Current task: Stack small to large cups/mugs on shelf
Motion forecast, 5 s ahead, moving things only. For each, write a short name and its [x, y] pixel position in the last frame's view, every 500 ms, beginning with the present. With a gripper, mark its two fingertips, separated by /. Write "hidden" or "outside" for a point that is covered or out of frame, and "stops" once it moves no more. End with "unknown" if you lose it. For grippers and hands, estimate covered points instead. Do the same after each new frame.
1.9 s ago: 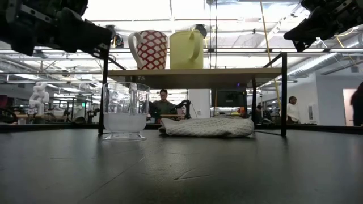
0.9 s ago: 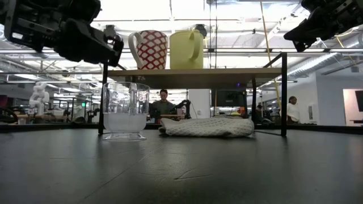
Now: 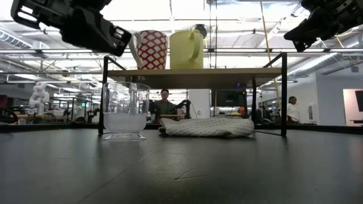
left gripper: [117, 52]/[119, 51] [121, 67]/[124, 66] [124, 71]/[127, 70] [116, 78]/[121, 77] [105, 79]/[117, 80] [102, 80]/[115, 81] [101, 80]/[115, 81] [101, 79]/[115, 81] [102, 79]/[116, 80] [103, 80]/[117, 81] [104, 84]/[118, 84]

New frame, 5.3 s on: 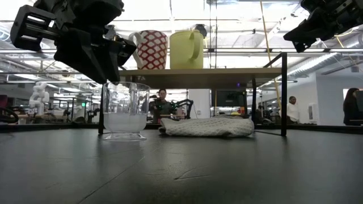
clear glass mug: [126, 111] [123, 111] [120, 111] [120, 111] [120, 111] [120, 111] [120, 111] [123, 111] [124, 107] [132, 80] [139, 51]
left gripper: [103, 84]/[117, 84] [104, 90]/[118, 90] [104, 92]/[118, 93] [100, 86]/[114, 87] [100, 86]/[114, 87] [100, 85]/[114, 86] [101, 85]/[113, 86] [105, 86]/[111, 85] [106, 83]/[110, 80] [112, 55]/[116, 53] [118, 25]/[121, 23]

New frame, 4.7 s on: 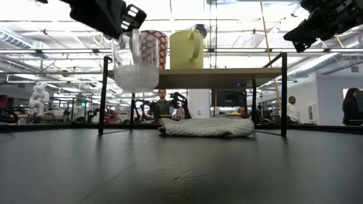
clear glass mug: [136, 64] [140, 42] [132, 16] [132, 14] [130, 19] [147, 20] [162, 11] [173, 3] hidden [199, 2] hidden
left gripper: [116, 39]/[120, 36] [119, 16]/[122, 15] outside outside [116, 1]/[119, 0] [128, 5]/[130, 3] outside outside outside outside outside

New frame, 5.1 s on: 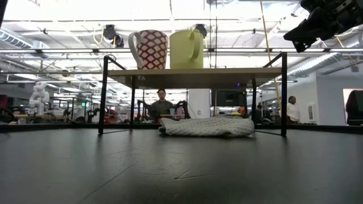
clear glass mug: hidden [235, 5] [230, 17] [226, 36] [224, 43] [223, 45] [221, 48] stops
left gripper: outside outside [219, 9]/[222, 7] [218, 19]/[221, 17] [217, 26]/[220, 24] [216, 29]/[219, 27] [214, 32]/[217, 30] stops

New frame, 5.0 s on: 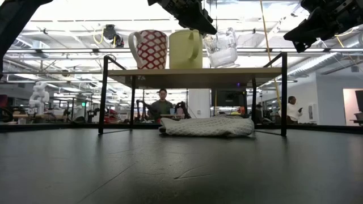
left gripper: [214, 34]/[217, 32] [214, 34]/[217, 32] [213, 35]/[216, 33] [213, 35]/[216, 33] [211, 35]/[216, 33] [207, 34]/[219, 31] [204, 34]/[219, 31] [200, 19]/[216, 12] outside outside [103, 16]/[111, 12]

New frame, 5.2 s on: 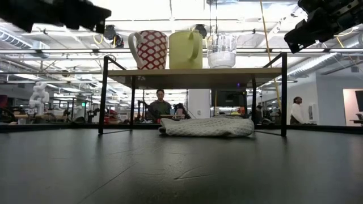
left gripper: [103, 16]/[111, 12] [94, 45]/[102, 44] [92, 49]/[99, 48] [92, 49]/[99, 48] [92, 49]/[99, 48] [92, 50]/[99, 49] [91, 52]/[98, 50] [91, 54]/[98, 52] stops
right gripper: [284, 37]/[286, 39] [284, 37]/[286, 39] [278, 43]/[281, 45] [261, 32]/[264, 33] [244, 20]/[247, 22] [235, 18]/[237, 20] [230, 23]/[232, 25] [227, 26]/[229, 28] [227, 22]/[229, 24] [223, 21]/[225, 23] [222, 23]/[225, 24]

